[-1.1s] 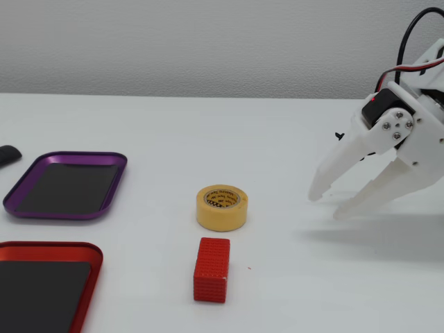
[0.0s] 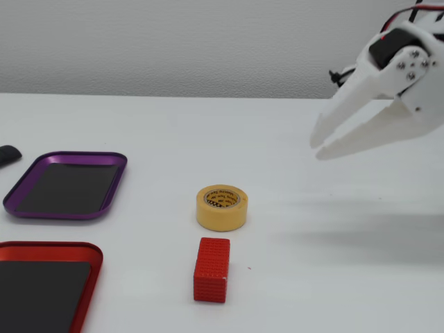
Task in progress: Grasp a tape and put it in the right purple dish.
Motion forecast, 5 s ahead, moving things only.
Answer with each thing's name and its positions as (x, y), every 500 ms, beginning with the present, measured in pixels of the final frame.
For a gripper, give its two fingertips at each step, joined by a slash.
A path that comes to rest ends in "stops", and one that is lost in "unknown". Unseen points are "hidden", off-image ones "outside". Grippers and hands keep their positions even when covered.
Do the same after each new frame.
yellow tape roll: (222, 207) (222, 207) (222, 207) (224, 199) (228, 186) (208, 160) (152, 117) (109, 130) (88, 150) (71, 179) (71, 179)
white robot gripper: (314, 146)/(319, 157) (277, 169)/(300, 179) (241, 191)/(280, 202) (231, 194)/(269, 204) (239, 184)/(262, 193) (222, 163)/(235, 172) (167, 126)/(177, 138) (123, 135)/(134, 146) (109, 147)/(123, 156) (127, 131)/(148, 145) (194, 37)/(232, 68)

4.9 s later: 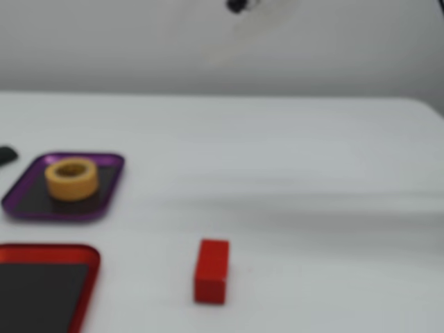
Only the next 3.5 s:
white robot gripper: (166, 38)/(207, 64) (283, 57)/(314, 101) (309, 157)/(340, 188) (321, 204)/(352, 226) (337, 213)/(351, 226) (343, 216)/(350, 226) stops

